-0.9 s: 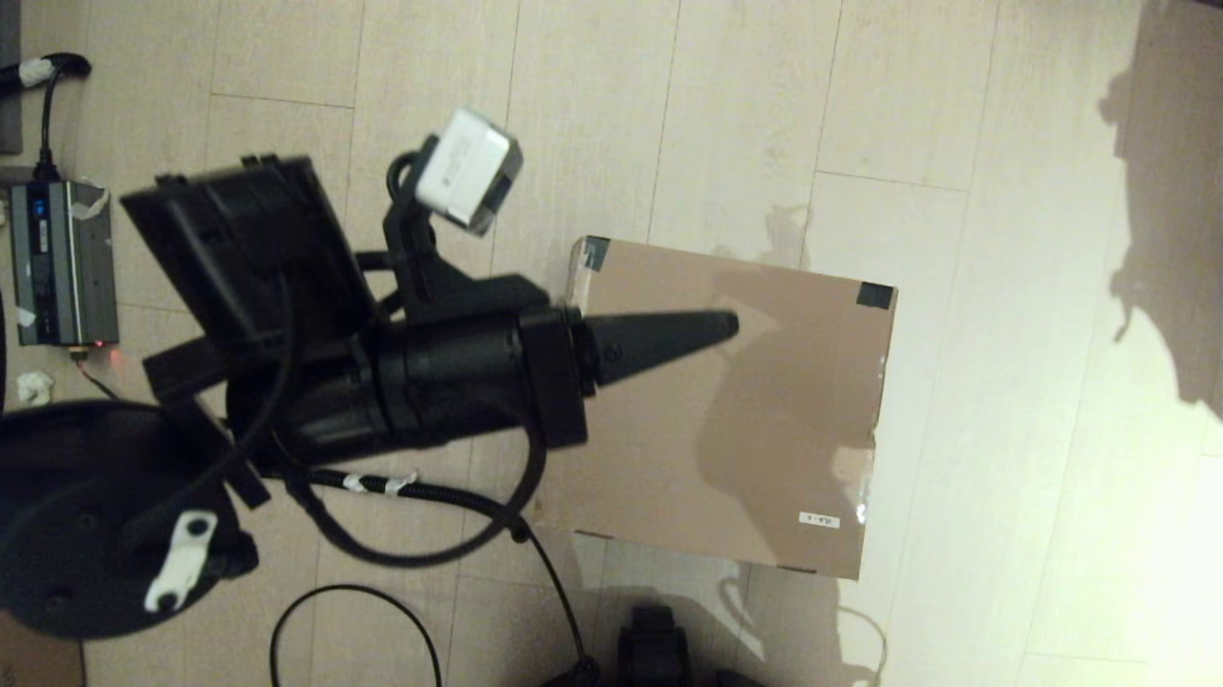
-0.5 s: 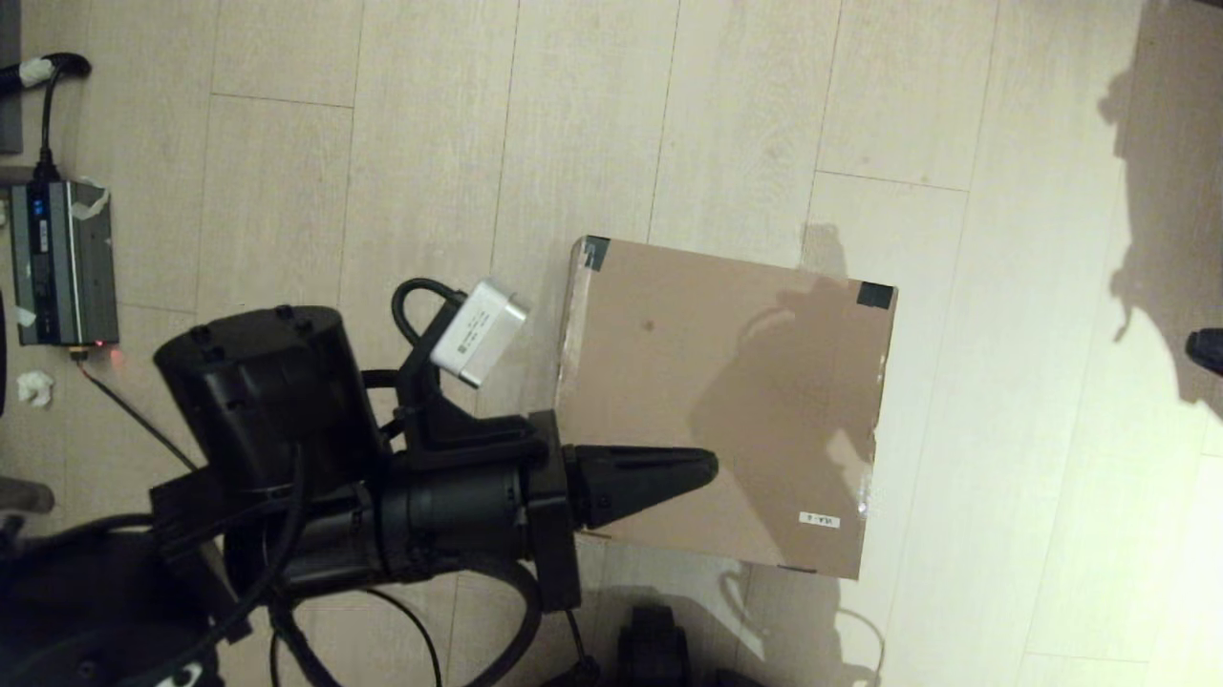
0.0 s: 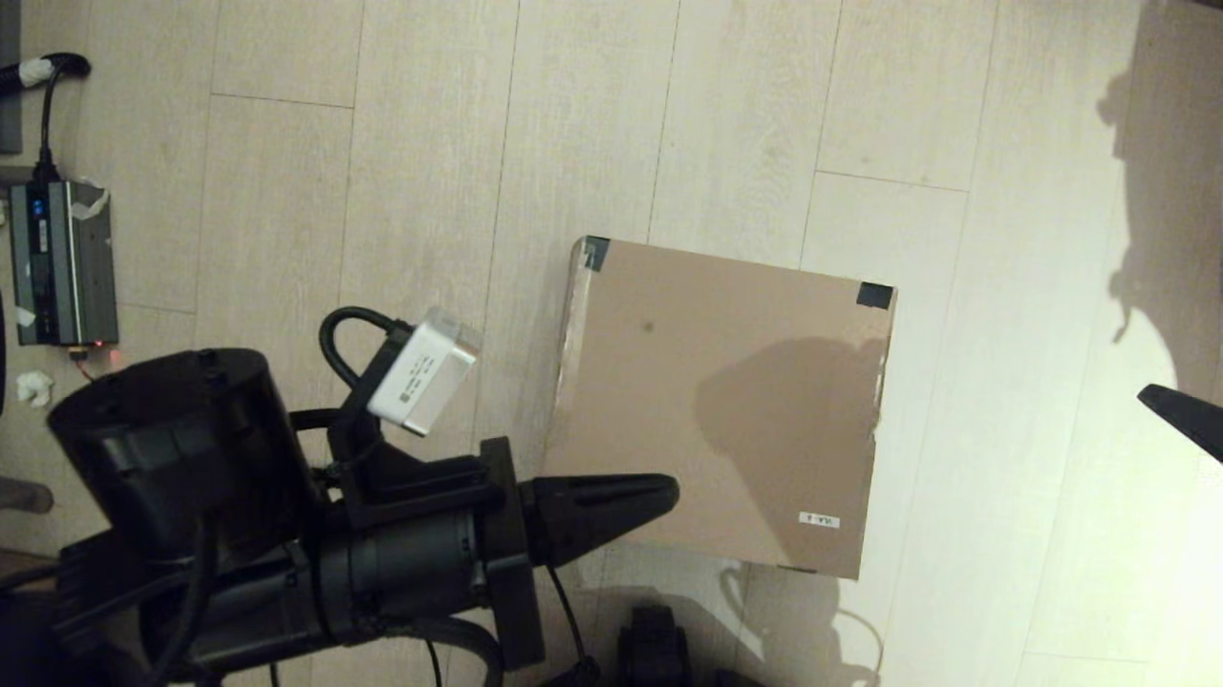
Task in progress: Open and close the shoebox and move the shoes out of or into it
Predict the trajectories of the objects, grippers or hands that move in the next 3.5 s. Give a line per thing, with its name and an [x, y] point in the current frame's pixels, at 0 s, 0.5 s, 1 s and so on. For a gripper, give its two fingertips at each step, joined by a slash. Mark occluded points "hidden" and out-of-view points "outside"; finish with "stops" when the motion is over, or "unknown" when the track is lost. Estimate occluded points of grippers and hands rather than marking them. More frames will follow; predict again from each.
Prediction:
robot's left gripper: [666, 504]/[668, 507] [564, 427]/[567, 430] [275, 413]/[278, 413] outside outside outside outside outside
robot's right gripper: [1158, 390]/[1157, 390] [1120, 508]/[1122, 508] [1212, 631]/[1217, 630] outside outside outside outside outside

